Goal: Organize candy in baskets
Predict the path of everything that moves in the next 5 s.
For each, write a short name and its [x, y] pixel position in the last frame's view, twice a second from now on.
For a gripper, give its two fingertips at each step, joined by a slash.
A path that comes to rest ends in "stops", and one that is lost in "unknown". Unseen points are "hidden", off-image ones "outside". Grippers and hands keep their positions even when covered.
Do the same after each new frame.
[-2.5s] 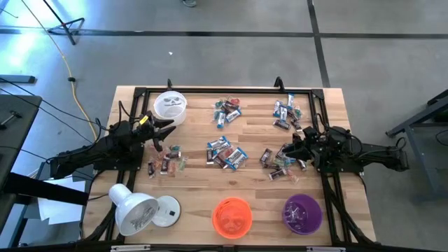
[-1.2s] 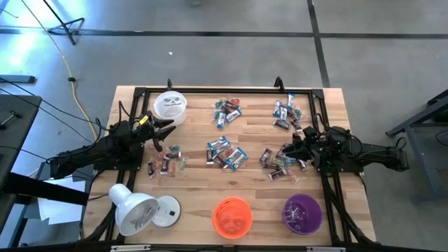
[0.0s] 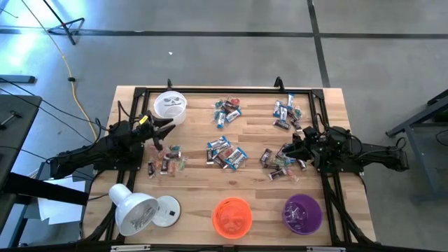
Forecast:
robot's left gripper: [174, 120]/[175, 125] [171, 116]/[173, 121] [169, 115]/[171, 120] [166, 110]/[167, 115] [173, 102]/[175, 106] [181, 114]/[184, 118] [179, 136]/[182, 138] [175, 142]/[175, 147] [173, 145]/[173, 150] [174, 145]/[175, 149] [175, 143]/[176, 148]

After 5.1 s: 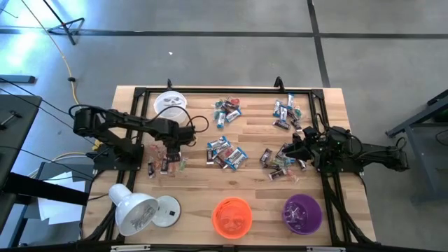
robot's left gripper: [176, 143]/[176, 148] [176, 143]/[177, 149] [177, 146]/[178, 147] [183, 144]/[183, 144] [179, 109]/[179, 109] [162, 97]/[162, 97] [164, 93]/[165, 93] [163, 92]/[166, 94] [173, 123]/[175, 125] [181, 147]/[183, 150] [178, 161]/[181, 164]

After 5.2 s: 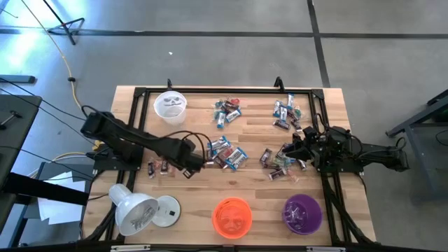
green wrapped candy: hidden hidden hidden hidden hidden hidden hidden hidden [167, 100] [169, 109] hidden
robot's left gripper: [178, 158]/[181, 161] [182, 160]/[185, 163] [181, 162]/[185, 165] [182, 164]/[186, 166] [183, 166]/[183, 166] [187, 149]/[187, 149] [179, 114]/[179, 114] [167, 90]/[168, 90] [164, 89]/[165, 89] [164, 91]/[168, 92] [176, 112]/[180, 114]

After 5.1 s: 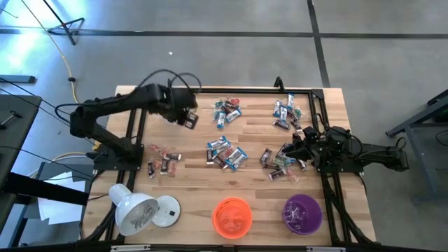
robot's left gripper: [179, 118]/[183, 120] [180, 143]/[184, 144] [163, 148]/[167, 150] [156, 148]/[160, 150] [159, 152]/[163, 153] [163, 151]/[166, 152] [164, 151]/[167, 152] [165, 151]/[166, 151] [168, 151]/[168, 151] [163, 134]/[163, 134] [157, 107]/[158, 107]

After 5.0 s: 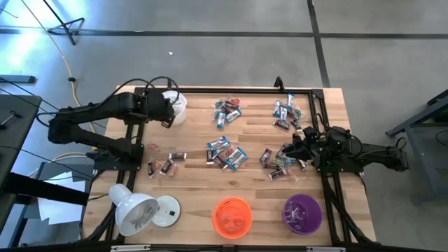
robot's left gripper: [157, 107]/[158, 107] [165, 96]/[165, 96] [167, 101]/[169, 101] [160, 113]/[164, 114] [150, 127]/[153, 129] [159, 146]/[163, 146] [155, 149]/[162, 148] [147, 144]/[152, 148] [145, 144]/[146, 150] [154, 147]/[155, 153] [155, 146]/[157, 151]

